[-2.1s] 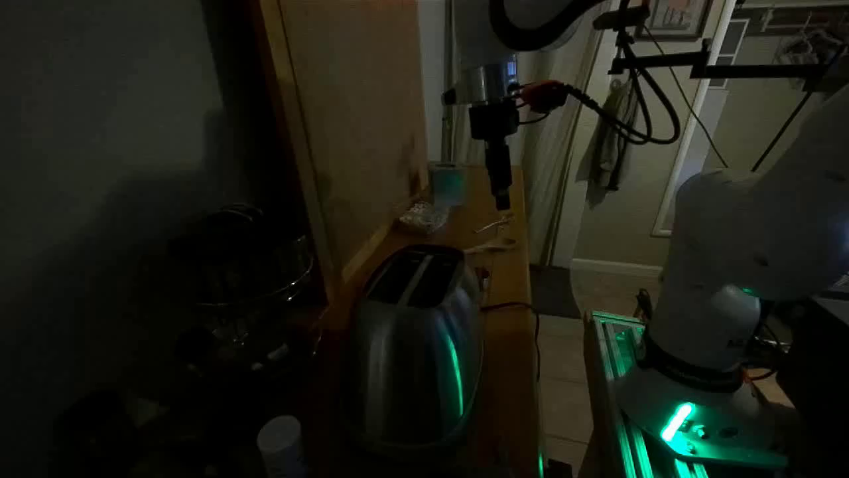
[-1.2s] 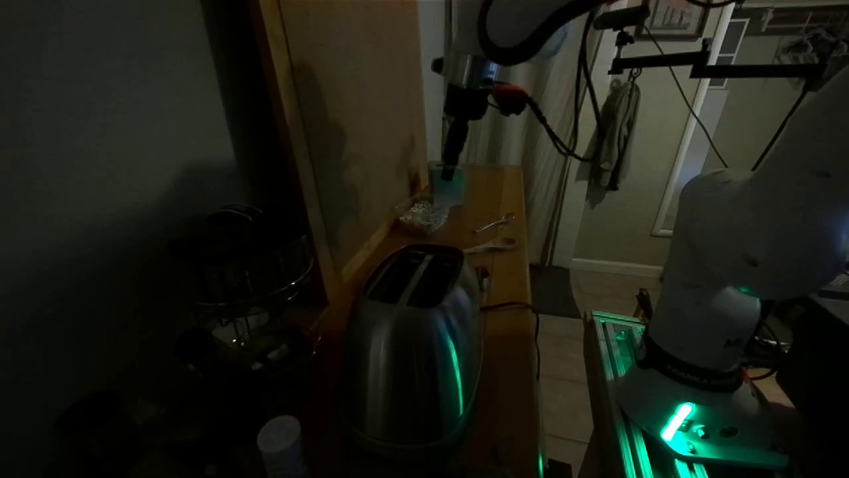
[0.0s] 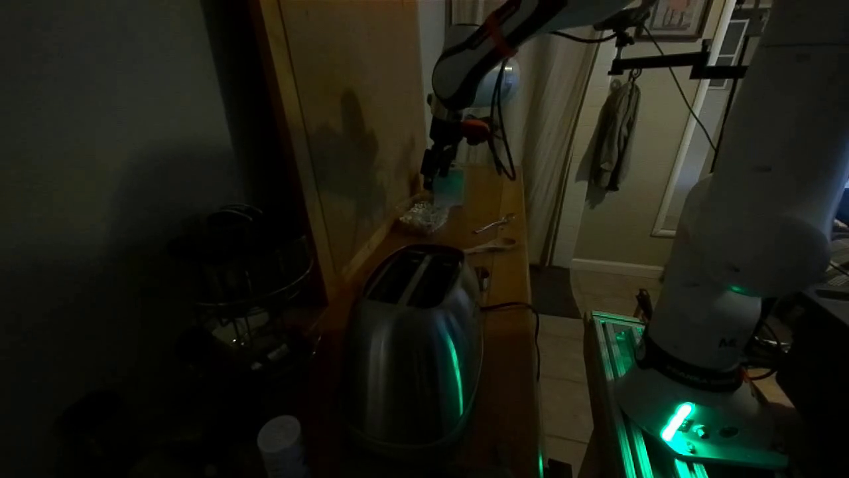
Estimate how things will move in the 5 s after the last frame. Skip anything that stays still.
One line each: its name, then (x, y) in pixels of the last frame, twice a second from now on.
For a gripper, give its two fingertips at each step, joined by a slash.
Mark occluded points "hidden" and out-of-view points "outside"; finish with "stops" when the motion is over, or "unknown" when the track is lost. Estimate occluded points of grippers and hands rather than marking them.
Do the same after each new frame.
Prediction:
small white food piece: (428, 216) (428, 216) (428, 216) (428, 216) (428, 216) (428, 216) (428, 216) (427, 213) (444, 201) (462, 191) (482, 215)
gripper: (442, 176)/(428, 188) (440, 185)/(426, 196) (440, 195)/(426, 206) (440, 202)/(427, 213) (438, 209)/(430, 215) (440, 210)/(428, 219) (434, 213)/(430, 216) (428, 211)/(428, 211) (431, 196)/(430, 197) (465, 190)/(464, 190) (485, 215)/(485, 215)

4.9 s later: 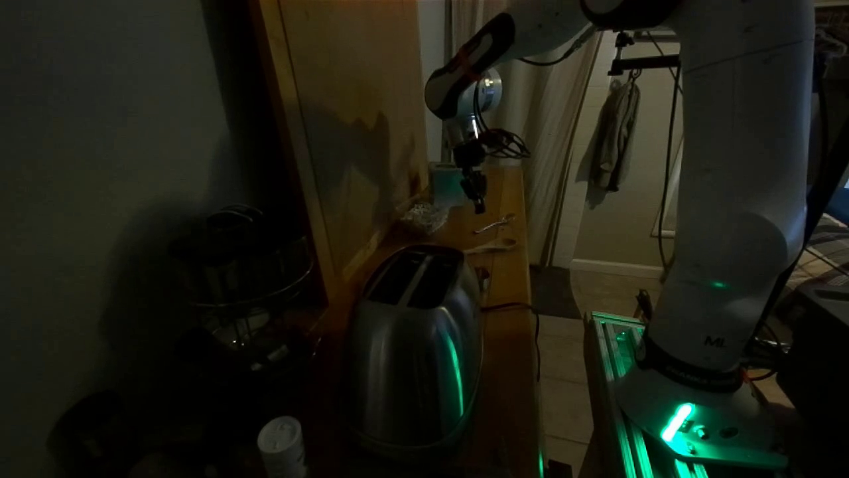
small white food piece: (480, 212) (493, 231) (486, 238) (482, 241) stops
gripper: (483, 212)/(482, 212) (495, 230)/(495, 230) (495, 237)/(493, 238) (494, 238)/(491, 240) (487, 237)/(482, 239) (447, 206)/(433, 210) (424, 185)/(408, 191) (424, 189)/(409, 197) (430, 195)/(415, 203) (433, 202)/(418, 210) (433, 209)/(421, 215)

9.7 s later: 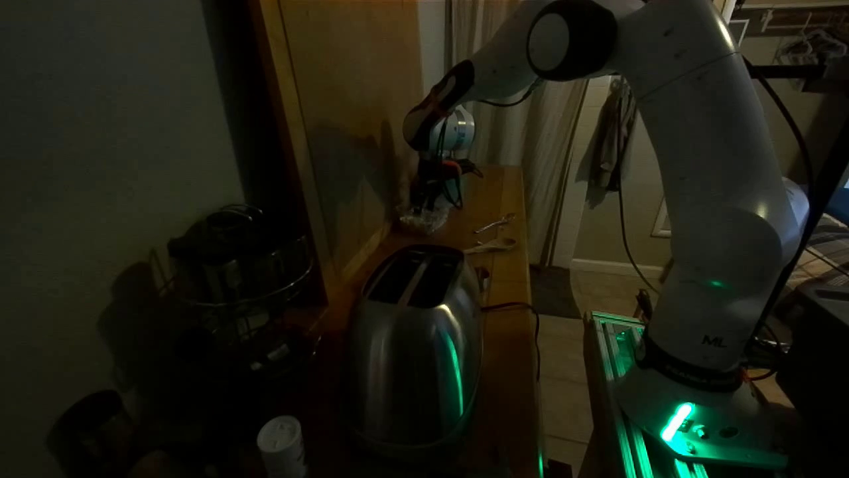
small white food piece: (422, 215) (422, 215) (422, 215) (420, 208) (427, 197) (453, 198) (463, 203) (471, 213) (486, 224) (496, 232) (501, 237)
gripper: (430, 209)/(419, 215) (426, 211)/(422, 213) (426, 211)/(422, 212) (422, 205)/(421, 206) (427, 193)/(426, 194) (457, 193)/(456, 194) (467, 202)/(466, 202) (473, 211)/(472, 211) (487, 222)/(486, 223) (502, 230)/(502, 230) (506, 236)/(505, 236)

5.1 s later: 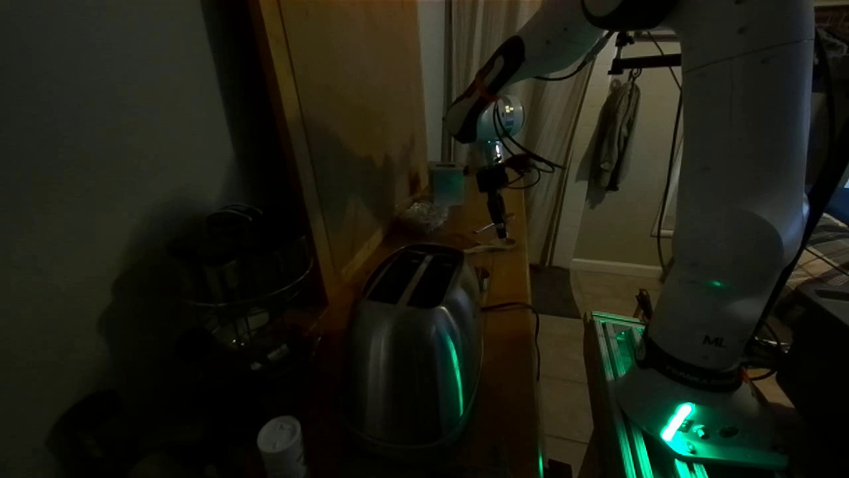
gripper: (505, 237)/(504, 237) (499, 235)/(499, 236) (500, 235)/(498, 237) (498, 231)/(494, 235) (493, 233)/(491, 237) (473, 235)/(478, 243) (466, 238)/(474, 247) (456, 240)/(467, 251) (450, 241)/(463, 254) (448, 250)/(460, 260) (445, 251)/(457, 262)

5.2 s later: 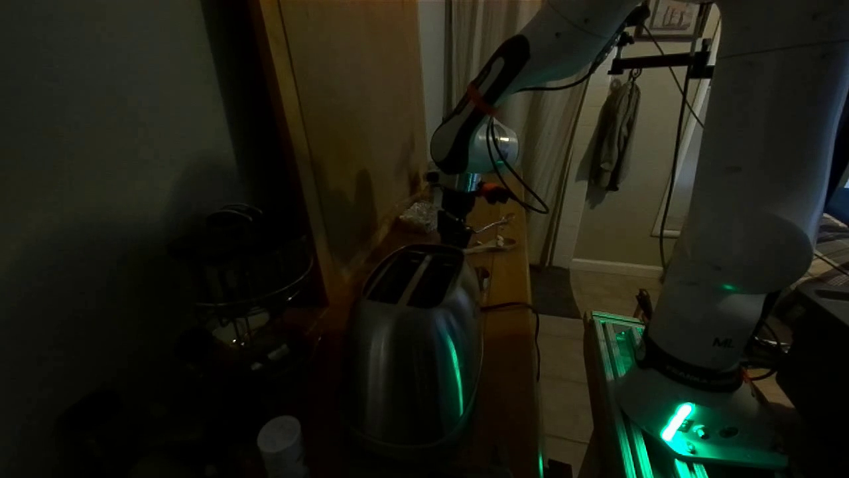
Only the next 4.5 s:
wooden spoon: (475, 250) (470, 248) (465, 248) (456, 243) (447, 236) (444, 235) (438, 234) (426, 234) (417, 236) (412, 239)
small white food piece: (499, 239) (498, 238) (494, 236) (488, 230) (482, 223) (480, 220) (475, 220) (464, 224) (456, 232) (450, 242)
gripper: (445, 251)/(453, 259) (446, 254)/(449, 257) (445, 254)/(447, 256) (435, 245)/(438, 247) (431, 240)/(434, 242) (429, 241)/(433, 243) (426, 239)/(430, 241) (417, 237)/(422, 239) (403, 238)/(408, 240) (400, 240)/(405, 242)

